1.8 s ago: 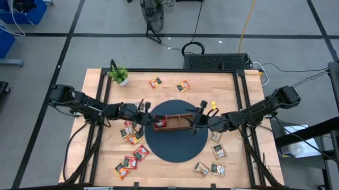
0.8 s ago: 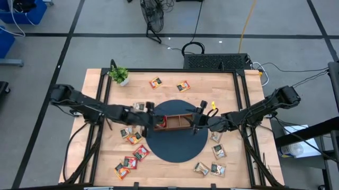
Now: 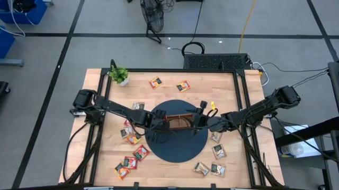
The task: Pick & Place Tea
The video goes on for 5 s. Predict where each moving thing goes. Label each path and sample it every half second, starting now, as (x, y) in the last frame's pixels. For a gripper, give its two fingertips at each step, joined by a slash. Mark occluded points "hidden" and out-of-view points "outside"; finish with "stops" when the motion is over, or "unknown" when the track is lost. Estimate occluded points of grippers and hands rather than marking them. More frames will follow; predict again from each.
robot's left gripper: (163, 127)/(163, 127) (161, 126)/(161, 126) (160, 128)/(160, 128) (160, 126)/(160, 126) (159, 121)/(159, 121) (160, 120)/(160, 121) (163, 118)/(163, 119) (140, 119)/(141, 120) (125, 121)/(130, 125) (128, 120)/(133, 124) (130, 120)/(130, 121)

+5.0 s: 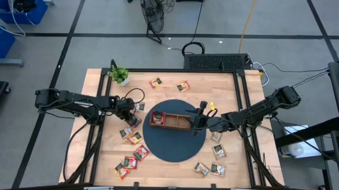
red tea packet: (135, 121) (143, 109) (162, 101) (170, 99) (169, 100) (166, 108) stops
robot's left gripper: (130, 120)/(130, 121) (142, 105)/(142, 105) (163, 95)/(164, 95) (167, 95)/(167, 95) (166, 96)/(167, 97) (164, 96)/(165, 98) (160, 93)/(162, 96) (167, 100)/(169, 107) (165, 104)/(167, 110) (164, 105)/(165, 110) (166, 106)/(166, 106)
robot's right gripper: (183, 115)/(185, 110) (181, 115)/(183, 110) (173, 104)/(175, 99) (173, 102)/(175, 97) (174, 103)/(174, 103) (180, 109)/(180, 109) (182, 109)/(182, 107) stops

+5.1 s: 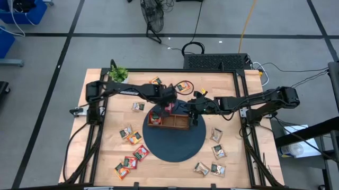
red tea packet: (168, 107) hidden hidden hidden hidden hidden (171, 110) (171, 112) stops
robot's left gripper: (168, 103)/(168, 103) (171, 103)/(171, 106) (167, 107)/(168, 114) (167, 109)/(167, 110) (169, 106)/(169, 107) (171, 103)/(171, 103) (173, 112)/(173, 112) (174, 116)/(174, 116) stops
robot's right gripper: (182, 110)/(183, 106) (182, 110)/(183, 106) (182, 110)/(183, 106) (182, 110)/(183, 105) (182, 110)/(183, 105) (183, 110)/(184, 106) (181, 110)/(182, 106) (179, 112)/(178, 108) (175, 113)/(175, 110) (175, 115)/(175, 115) (176, 118)/(175, 113)

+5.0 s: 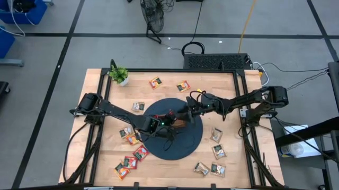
red tea packet: (172, 113) (172, 111) (172, 112) (173, 113) (177, 113) (173, 110) (172, 110) (173, 111) (174, 109) (173, 103) (172, 102)
robot's left gripper: (175, 115)/(175, 115) (175, 115)/(175, 115) (175, 115)/(175, 115) (176, 115)/(176, 115) (178, 116)/(177, 118) (173, 111)/(173, 112) (173, 110)/(173, 110) (174, 110)/(174, 110) (177, 108)/(176, 112) (172, 106)/(173, 117) (169, 99)/(172, 108)
robot's right gripper: (176, 118)/(175, 113) (175, 113)/(175, 107) (175, 113)/(175, 109) (175, 113)/(175, 112) (178, 102)/(178, 102) (180, 103)/(180, 103) (175, 110)/(174, 104) (173, 107)/(173, 107) (172, 105)/(172, 105) (173, 98)/(173, 98) (174, 96)/(174, 96)

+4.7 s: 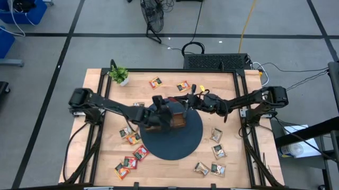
red tea packet: (173, 100) (172, 103) (172, 106) (171, 107) (171, 108) (168, 110) (163, 114) (157, 117) (154, 119) stops
robot's left gripper: (169, 101)/(171, 111) (169, 99)/(172, 108) (169, 97)/(172, 106) (171, 101)/(173, 110) (173, 107)/(173, 108) (172, 105)/(173, 109) (173, 108)/(173, 108) (158, 108)/(158, 108) (153, 122)/(153, 122) (150, 121)/(150, 121) (150, 117)/(152, 121)
robot's right gripper: (174, 96)/(174, 96) (173, 99)/(173, 99) (173, 104)/(173, 104) stops

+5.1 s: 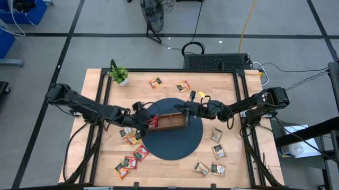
red tea packet: (153, 120) hidden hidden hidden hidden (153, 116) (152, 113) (151, 112) hidden hidden (153, 113)
robot's left gripper: (152, 116)/(153, 121) (151, 125)/(151, 125) (151, 125)/(151, 126) (152, 127)/(152, 127) (153, 130)/(153, 130) (153, 124)/(153, 124) (153, 118)/(153, 118) (152, 119)/(152, 119) (151, 123)/(151, 123) (153, 122)/(153, 122) (154, 120)/(154, 120)

